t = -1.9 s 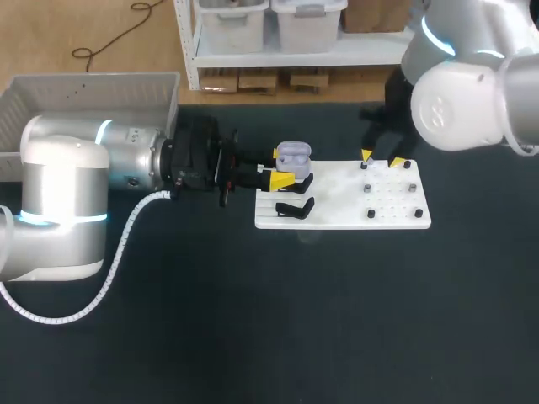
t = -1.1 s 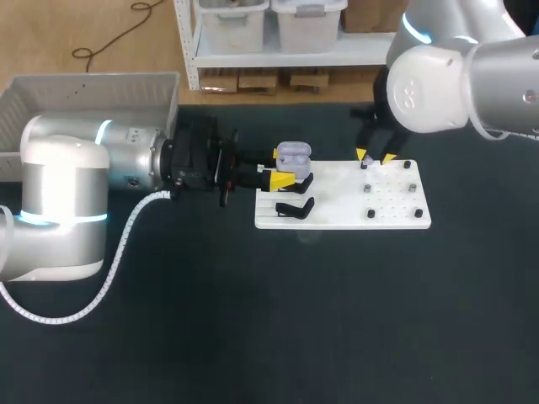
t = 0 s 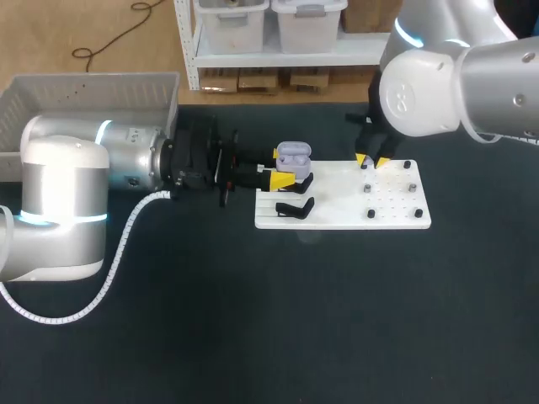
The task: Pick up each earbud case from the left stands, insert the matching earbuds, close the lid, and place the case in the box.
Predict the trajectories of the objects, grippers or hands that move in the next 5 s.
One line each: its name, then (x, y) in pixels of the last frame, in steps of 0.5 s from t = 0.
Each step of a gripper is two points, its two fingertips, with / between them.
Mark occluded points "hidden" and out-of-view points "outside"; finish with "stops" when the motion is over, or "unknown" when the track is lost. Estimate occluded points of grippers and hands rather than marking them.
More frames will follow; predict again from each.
lavender earbud: (368, 162) (368, 162) (368, 162) (373, 148) (379, 122) (366, 107) (346, 108) (343, 107) (334, 113) (318, 128) (301, 143)
robot's right gripper: (362, 164)/(375, 166) (364, 165)/(374, 166) (365, 165)/(374, 166) (368, 155)/(376, 156) (378, 120)/(387, 119) (364, 107)/(373, 104) (341, 111)/(350, 107) (341, 111)/(351, 107) (337, 114)/(346, 111) (316, 138)/(327, 134) (295, 147)/(306, 144)

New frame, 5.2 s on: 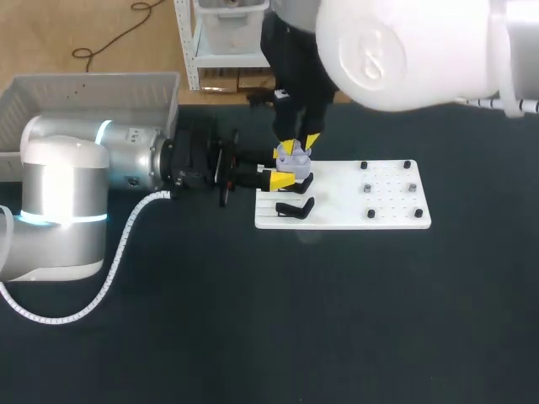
lavender earbud: (295, 149) (291, 154) (289, 156) stops
robot's right gripper: (292, 150)/(302, 148) (286, 158)/(296, 155) (287, 156)/(297, 154) (287, 158)/(297, 155) (285, 160)/(294, 157) (285, 158)/(294, 155) (284, 160)/(294, 157) (284, 161)/(294, 158) (270, 161)/(298, 152) (279, 131)/(337, 120) (294, 112)/(350, 111)

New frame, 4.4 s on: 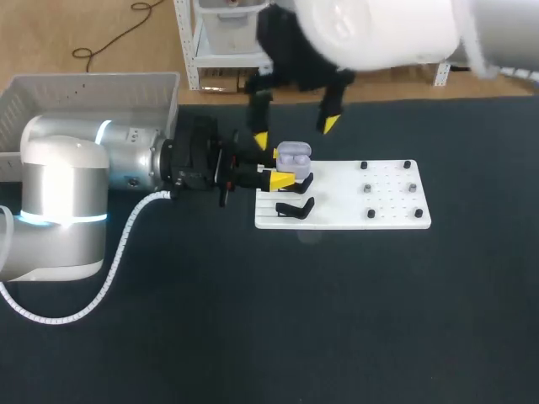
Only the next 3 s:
lavender earbud case: (293, 161) (293, 161) (293, 161) (293, 162) (292, 163) (273, 145) (192, 93)
robot's left gripper: (295, 164)/(294, 175) (295, 164)/(294, 175) (295, 164)/(294, 175) (295, 164)/(294, 176) (295, 164)/(294, 175) (286, 151)/(285, 161) (208, 93)/(211, 102)
robot's right gripper: (268, 143)/(323, 130) (293, 109)/(350, 107) (300, 127)/(355, 126) (300, 146)/(355, 144) (299, 121)/(356, 118) (313, 96)/(376, 86) (329, 112)/(393, 102)

